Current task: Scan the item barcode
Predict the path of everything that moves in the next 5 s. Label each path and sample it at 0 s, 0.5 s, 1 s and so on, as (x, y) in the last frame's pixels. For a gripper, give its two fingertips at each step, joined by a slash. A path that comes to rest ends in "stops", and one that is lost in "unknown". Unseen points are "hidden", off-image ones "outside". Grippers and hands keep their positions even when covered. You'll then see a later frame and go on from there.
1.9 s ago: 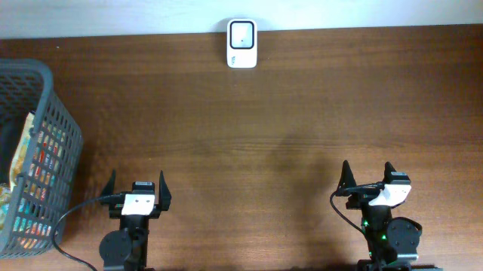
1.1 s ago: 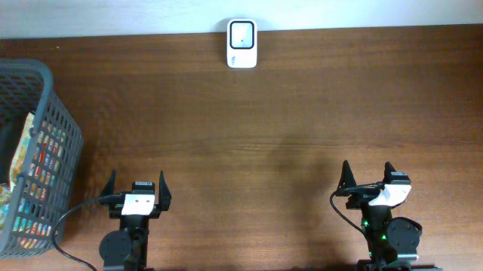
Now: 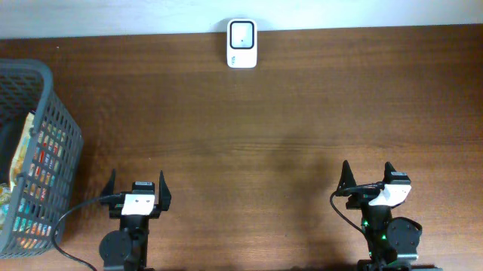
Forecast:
pale yellow snack bag: (35, 156) (35, 156) (35, 156) (35, 156) hidden hidden (35, 156) (32, 152) (5, 124) (151, 74) (195, 109)
robot's left gripper: (115, 171)/(158, 173) (115, 171)/(158, 173) (122, 168)/(165, 174) (115, 132)/(164, 145) (112, 59)/(159, 72) outside outside/(25, 136) (24, 155)/(41, 146) outside (151, 61)/(151, 61) (220, 118)/(224, 121)

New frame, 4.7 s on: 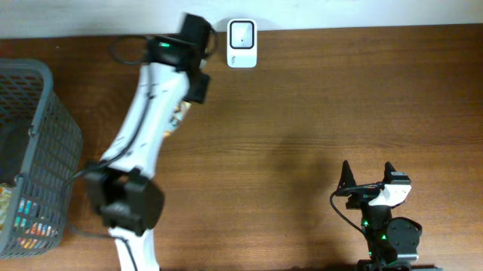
pale yellow snack bag: (183, 102) (202, 115) (221, 128) (232, 135) stops
teal tissue pack: (25, 217) (25, 217) (25, 217) (25, 217) hidden hidden hidden hidden (36, 176) (154, 138) (183, 137)
robot's left gripper: (183, 93)/(183, 93) (230, 117)/(246, 127) (188, 36)/(218, 42) outside/(26, 41) outside (31, 205)/(45, 184) (5, 191)/(21, 171) (15, 204)/(20, 198) outside (168, 94)/(168, 94) (175, 113)/(199, 113)

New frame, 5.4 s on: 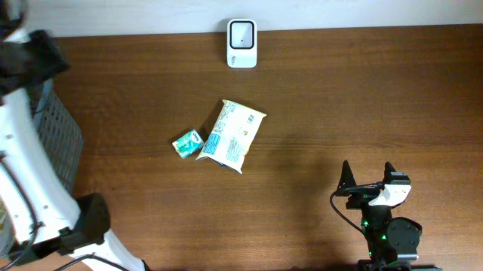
pale yellow snack bag: (232, 135) (232, 135) (232, 135) (232, 135) (232, 135) (232, 135) (232, 135) (234, 135) (244, 135) stops
teal tissue pack: (188, 144) (188, 144) (188, 144) (188, 144) (188, 144) (188, 144) (188, 144) (188, 144) hidden (214, 134) (214, 134)
orange tissue pack: hidden hidden (35, 236) hidden hidden hidden (145, 74) (172, 148) (198, 150) stops
robot's left gripper: (24, 73)/(55, 56) outside (41, 227)/(50, 204) (36, 237)/(46, 216) (32, 230)/(33, 229) outside (150, 90)/(150, 90) (172, 152)/(172, 152) (199, 151)/(213, 156) (100, 47)/(135, 43) outside

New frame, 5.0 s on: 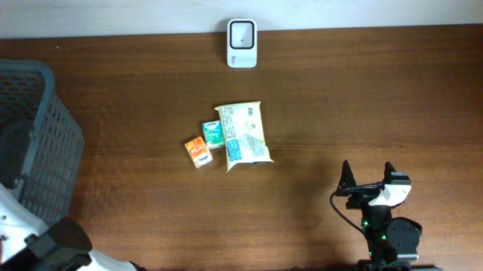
grey plastic basket: (35, 157) (35, 157) (35, 157) (35, 157) (35, 157) (38, 151) (43, 139) (43, 134) stops
green drink pouch: hidden hidden (3, 205) hidden (10, 173) (39, 144) (66, 130) (65, 127) (62, 130) (58, 134) (51, 147)
robot's left gripper: outside outside/(17, 180) outside/(6, 186) (5, 195)/(7, 194) (8, 163)/(8, 163) outside/(16, 144) (43, 111)/(69, 119) (48, 120)/(67, 116) (42, 115)/(59, 105) (38, 118)/(66, 115) (18, 120)/(48, 116)

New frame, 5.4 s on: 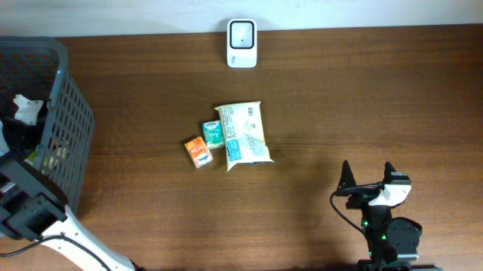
pale yellow snack bag: (244, 135) (244, 135) (244, 135) (251, 133) (263, 128) (271, 126) (271, 126) (270, 126) (269, 123) (289, 137) (285, 139)
teal tissue pack: (214, 134) (214, 134) (214, 134) (222, 137) (237, 142) (246, 145) (246, 145) (246, 145) (245, 147) (265, 171) (268, 175)
orange tissue pack: (198, 152) (198, 152) (198, 152) (207, 155) (222, 162) (232, 167) (232, 167) (232, 167) (232, 168) (230, 172) (230, 172)
green drink pouch: (45, 157) (22, 122) (39, 65) (135, 106) (208, 141) (220, 139) stops
robot's left gripper: (40, 145)/(62, 143) (52, 141)/(53, 141) (18, 16)/(19, 16) (175, 130)/(176, 130) (222, 120)/(222, 120) (135, 94)/(171, 82) (134, 86)/(173, 91) stops
robot's right gripper: (346, 162)/(385, 162) (346, 162)/(385, 162) (346, 162)/(385, 162) (346, 162)/(385, 162) (346, 162)/(385, 162) (347, 161)/(385, 162) (317, 142)/(348, 137) (274, 124)/(288, 144) (282, 132)/(282, 132) (314, 139)/(314, 139) (303, 135)/(321, 142)

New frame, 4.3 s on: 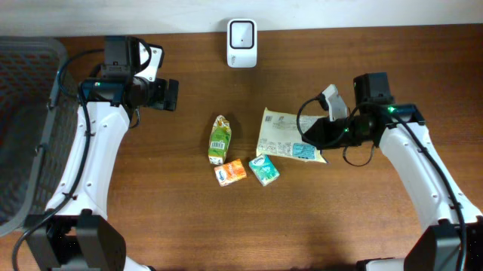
pale yellow snack bag: (291, 136) (287, 138) (285, 138) (298, 124) (288, 84) (276, 43) (261, 36) (243, 42) (245, 32) (300, 73) (359, 118)
teal tissue pack: (264, 169) (267, 173) (269, 177) (269, 183) stops
robot's right gripper: (304, 138)/(304, 138) (316, 137)/(328, 141) (288, 137)/(299, 138) (312, 119)/(312, 119) (323, 100)/(323, 100) (274, 29)/(275, 29) (252, 14)/(252, 14) (219, 48)/(219, 48) (239, 10)/(239, 10) (377, 97)/(377, 97) (317, 102)/(342, 102)

